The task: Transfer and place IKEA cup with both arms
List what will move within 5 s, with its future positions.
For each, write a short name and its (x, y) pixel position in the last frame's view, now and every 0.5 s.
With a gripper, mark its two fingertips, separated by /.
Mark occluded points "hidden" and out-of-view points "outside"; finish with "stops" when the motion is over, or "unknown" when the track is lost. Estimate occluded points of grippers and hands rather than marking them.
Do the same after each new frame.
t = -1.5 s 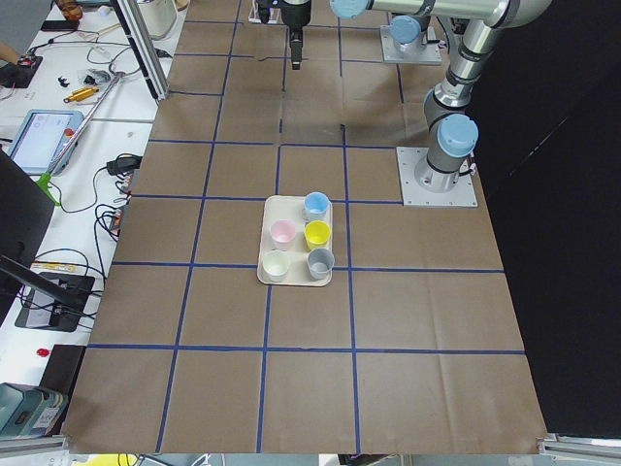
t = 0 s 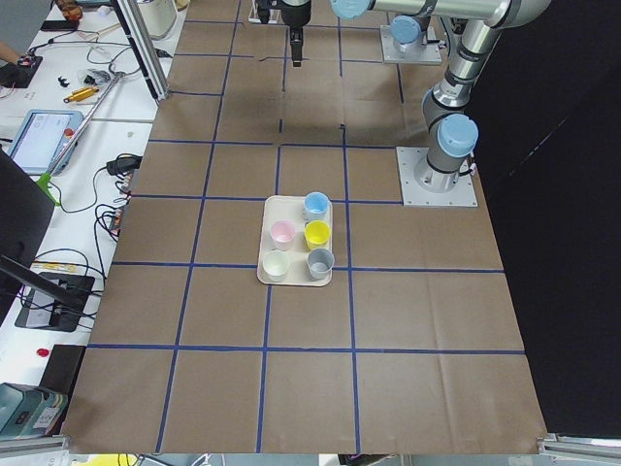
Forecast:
robot's left gripper: (297, 66)/(297, 43) (301, 68)/(299, 42) (308, 71)/(307, 41) (316, 79)/(318, 45) (319, 63)/(319, 29) (310, 64)/(309, 32) (299, 50)/(296, 18) (292, 38)/(287, 7) (287, 30)/outside (288, 13)/outside outside

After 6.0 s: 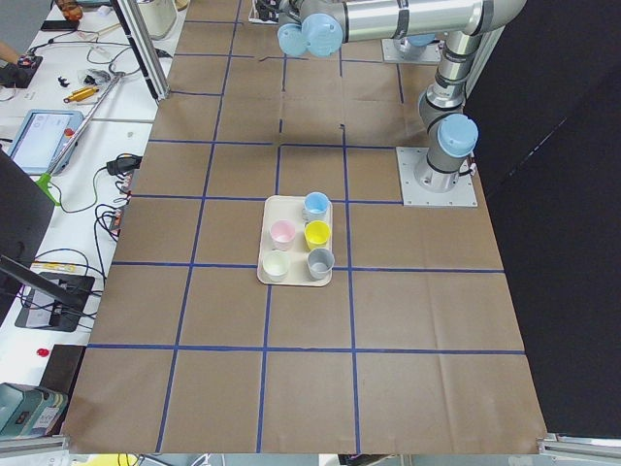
light blue cup: hidden hidden hidden hidden hidden hidden hidden hidden hidden (303, 104) (293, 143)
robot's left gripper: outside outside outside outside outside outside outside (320, 28)/(320, 27) (314, 55)/(314, 55) (302, 94)/(302, 94) (289, 135)/(289, 135)

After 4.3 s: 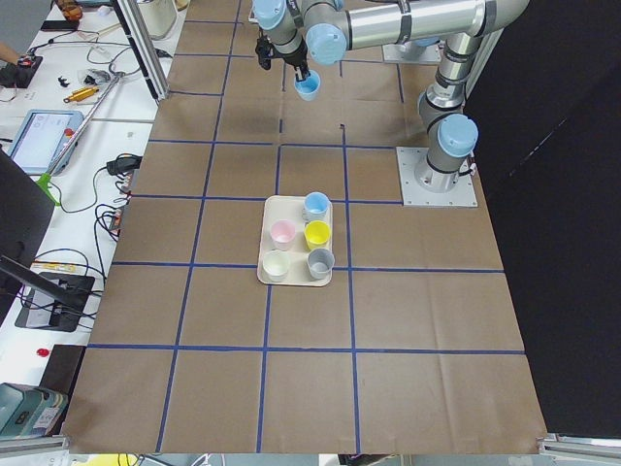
light blue cup: (308, 85) (298, 125) (288, 164) (282, 188) (279, 201) stops
robot's left gripper: (308, 76)/(308, 75) (293, 116)/(293, 116) (287, 155)/(287, 155) (282, 183)/(282, 183) (280, 192)/(280, 191) (280, 194)/(280, 193) (277, 197)/(277, 186) (273, 176)/(274, 155) (277, 122)/(279, 102) (289, 90)/(291, 70) (282, 78)/(283, 58)

